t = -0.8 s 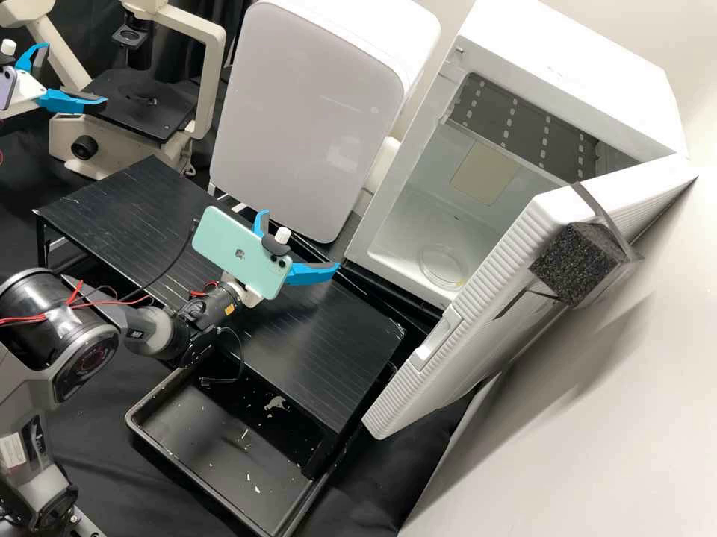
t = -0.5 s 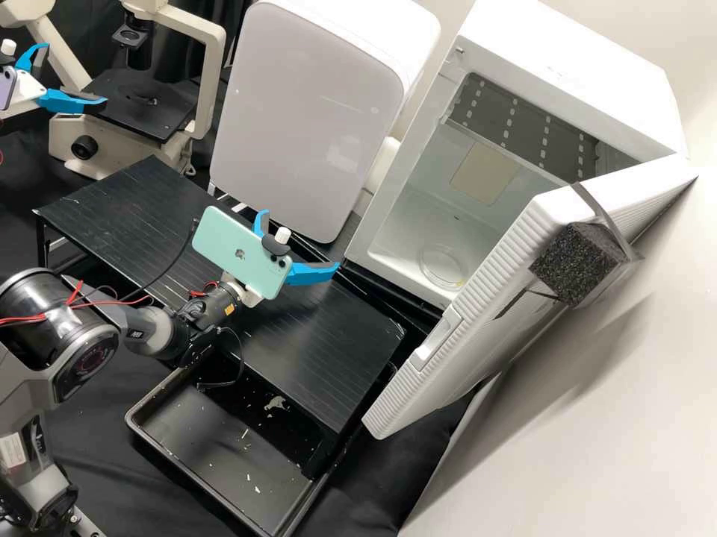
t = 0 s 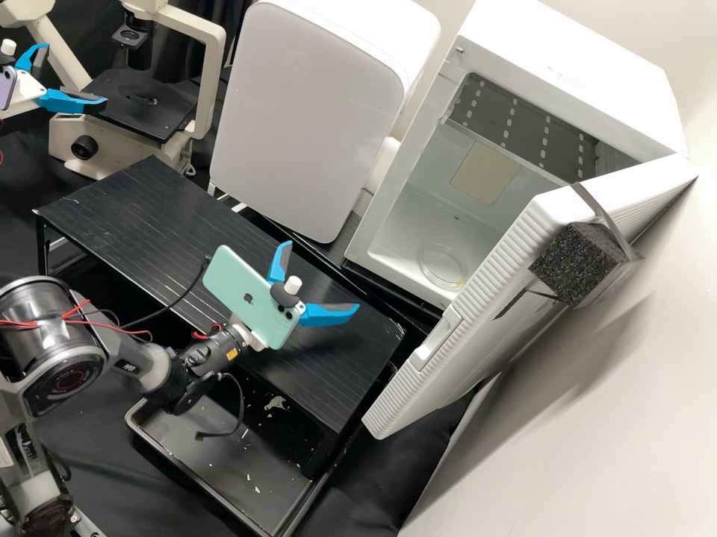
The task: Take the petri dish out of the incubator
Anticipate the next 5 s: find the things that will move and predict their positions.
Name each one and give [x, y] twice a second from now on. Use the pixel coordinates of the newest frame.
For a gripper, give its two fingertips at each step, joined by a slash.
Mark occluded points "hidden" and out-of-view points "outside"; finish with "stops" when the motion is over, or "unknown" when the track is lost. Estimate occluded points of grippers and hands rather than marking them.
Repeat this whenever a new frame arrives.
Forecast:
clear petri dish: [443, 265] [443, 265] [443, 265] [443, 265] [443, 265] [443, 265] [443, 265] [443, 265] [441, 264] [440, 262] [432, 277]
right gripper: [291, 242]/[360, 305] [369, 258]/[425, 335] [398, 250]/[451, 327] [402, 232]/[464, 303] [401, 232]/[467, 296] [405, 238]/[468, 296] [411, 236]/[471, 290] [416, 235]/[474, 283] [421, 238]/[468, 278] [422, 239]/[464, 276] [416, 251]/[456, 293]

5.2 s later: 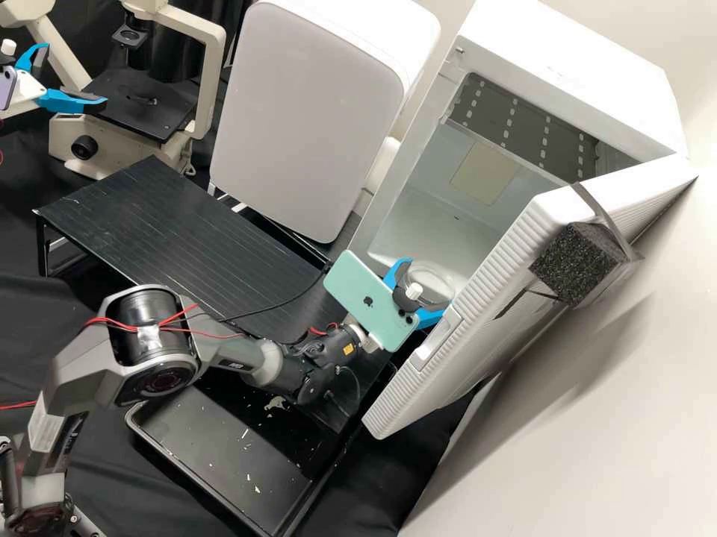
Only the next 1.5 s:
clear petri dish: [427, 288] [361, 279] [296, 270] [231, 262]
right gripper: [411, 260]/[450, 305] [342, 254]/[387, 293] [273, 249]/[323, 280] [204, 244]/[260, 267]

